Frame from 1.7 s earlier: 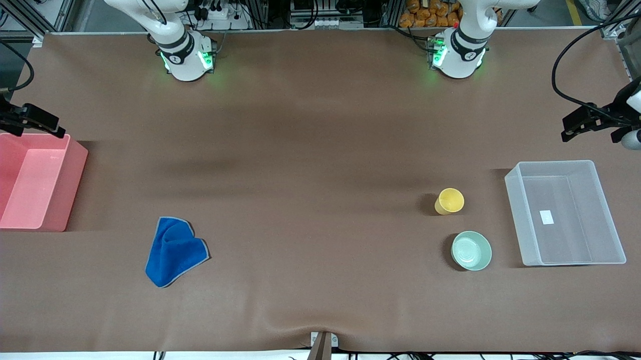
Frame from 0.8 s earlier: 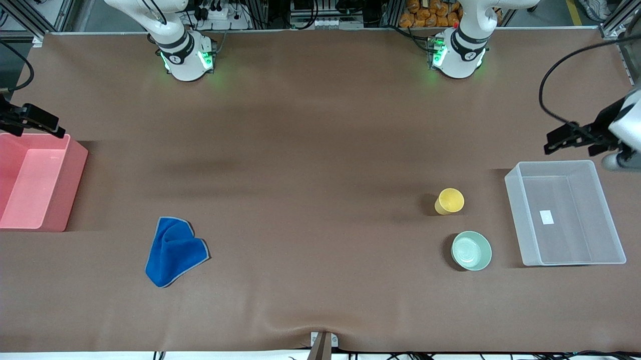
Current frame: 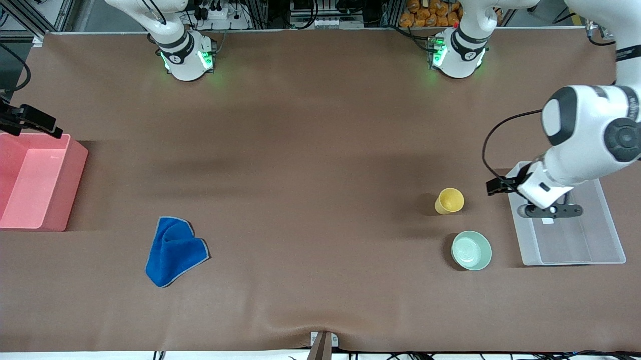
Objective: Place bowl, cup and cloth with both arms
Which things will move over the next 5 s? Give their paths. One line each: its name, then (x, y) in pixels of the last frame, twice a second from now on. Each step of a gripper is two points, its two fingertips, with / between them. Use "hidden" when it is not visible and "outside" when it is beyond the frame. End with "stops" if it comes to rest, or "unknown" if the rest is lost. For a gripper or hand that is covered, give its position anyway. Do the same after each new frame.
yellow cup: (450, 201) (450, 201) (450, 202) (449, 204) (462, 209) (516, 208) (563, 212) (561, 229) (555, 232) stops
robot's left gripper: (490, 193)/(521, 192) (464, 199)/(493, 198) (450, 207)/(474, 204) (456, 204)/(463, 204) (467, 207)/(468, 207) (535, 210)/(536, 209) (581, 212)/(582, 212) (575, 230)/(576, 230) (566, 234)/(567, 234) (558, 235)/(569, 236) (570, 228)/(601, 232)
robot's right gripper: (22, 132)/(60, 135) (35, 149)/(69, 153) (92, 211)/(124, 211) (120, 233)/(148, 234) (145, 244)/(171, 244) (151, 241)/(177, 242) (164, 240)/(189, 240) (176, 242)/(181, 242) stops

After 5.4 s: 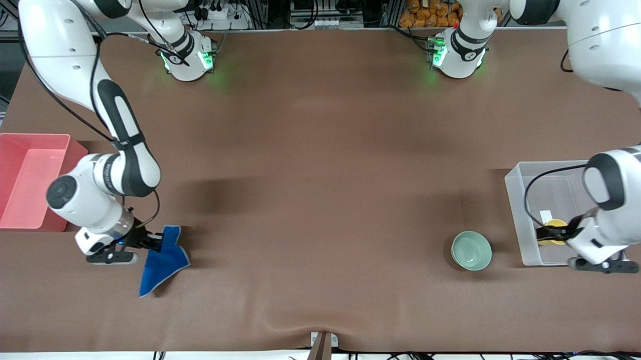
blue cloth: (164, 260) (118, 257) (66, 217) (35, 193) (19, 180) (16, 176) (13, 173) (13, 174) (17, 179) (25, 188) (28, 191)
mint green bowl: (471, 251) (471, 251) (471, 251) (471, 251) (489, 243) (523, 227) (558, 211) (570, 199) (562, 191) (551, 192) (547, 193)
robot's left gripper: (539, 238)/(570, 239) (503, 250)/(530, 251) (488, 258)/(511, 256) (483, 256)/(502, 254) (487, 256)/(490, 256) (499, 253)/(500, 253) (578, 218)/(579, 218) (580, 203)/(581, 203) (576, 193)/(577, 193) (566, 195)/(567, 195) (557, 197)/(571, 199)
robot's right gripper: (158, 249)/(159, 249) (114, 245)/(115, 245) (59, 205)/(60, 205) (26, 177)/(27, 177) outside outside outside (0, 160)/(1, 160) (4, 163)/(5, 163) outside/(1, 160) outside

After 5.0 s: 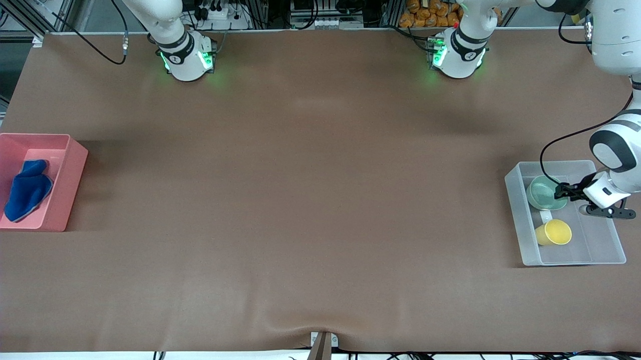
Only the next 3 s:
robot's left gripper: (557, 197)/(570, 199) (568, 207)/(598, 212) (578, 215)/(612, 219) (564, 209)/(600, 207) (533, 187)/(571, 182) (542, 154)/(583, 151) (533, 156)/(574, 154)
robot's right gripper: outside outside outside/(14, 135) (1, 118)/(39, 122) (20, 119)/(60, 120) stops

